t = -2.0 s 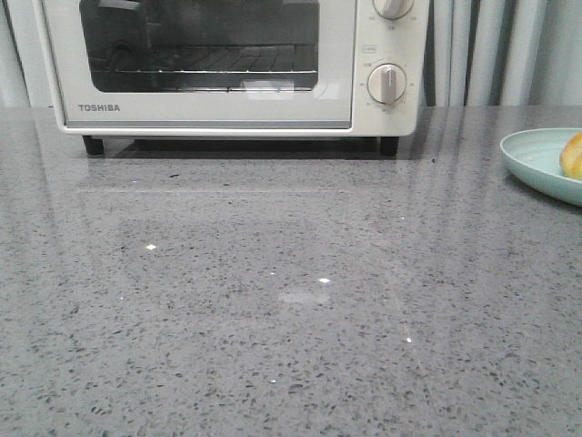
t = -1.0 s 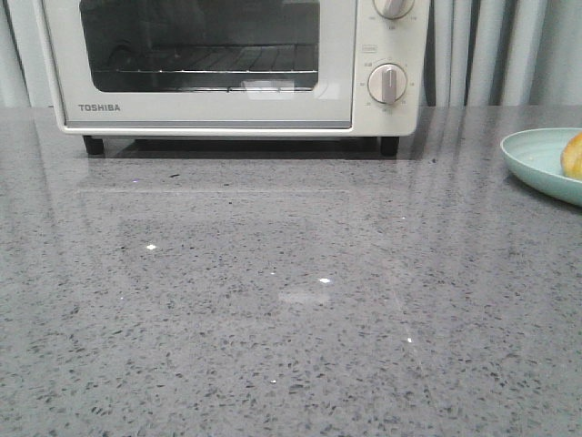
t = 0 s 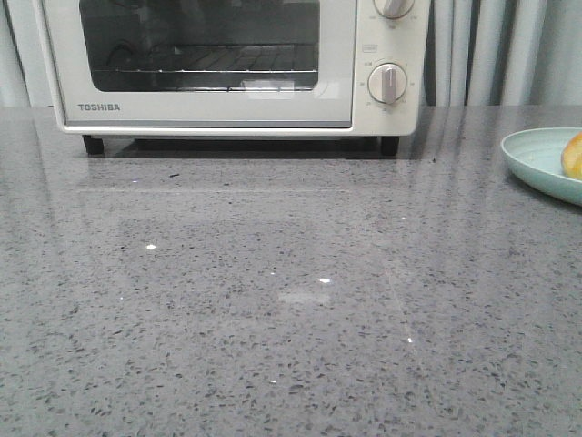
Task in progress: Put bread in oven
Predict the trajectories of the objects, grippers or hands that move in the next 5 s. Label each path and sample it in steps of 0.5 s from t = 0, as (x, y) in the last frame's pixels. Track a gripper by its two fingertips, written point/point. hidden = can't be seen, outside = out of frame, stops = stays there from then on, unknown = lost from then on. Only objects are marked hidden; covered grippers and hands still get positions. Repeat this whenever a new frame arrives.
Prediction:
toaster oven door: (202, 62) (202, 62) (202, 62) (202, 62) (202, 62) (202, 63) (196, 96) (190, 139) (185, 164) stops

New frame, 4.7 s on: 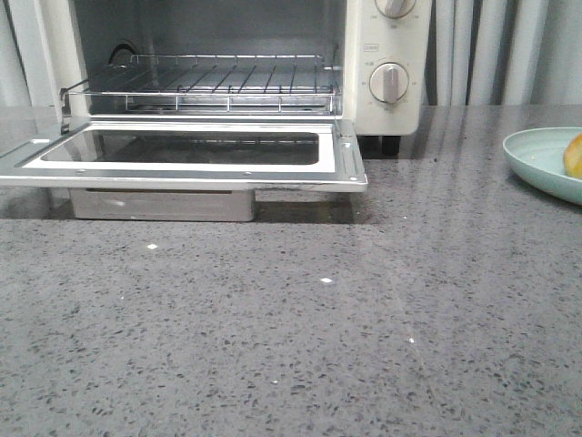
golden croissant bread: (574, 157) (574, 157) (574, 157) (574, 157) hidden hidden hidden hidden hidden (233, 22) (224, 38)

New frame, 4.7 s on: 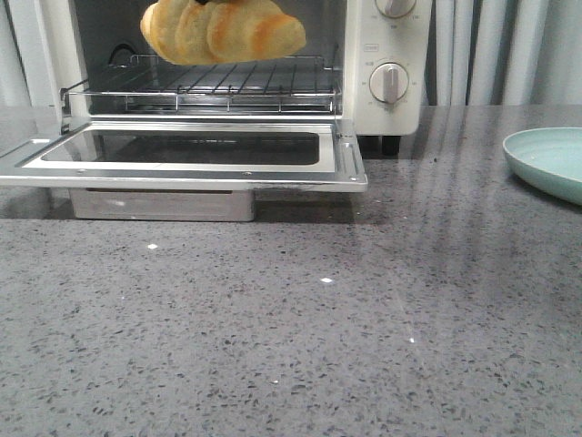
golden croissant bread: (220, 32) (227, 42) (230, 46) (230, 54) (231, 60) stops
right gripper: (202, 4)/(196, 13) (212, 20)/(200, 26) (216, 27)/(198, 36) (201, 35)/(202, 42) (175, 53)/(196, 46) outside outside outside outside outside outside

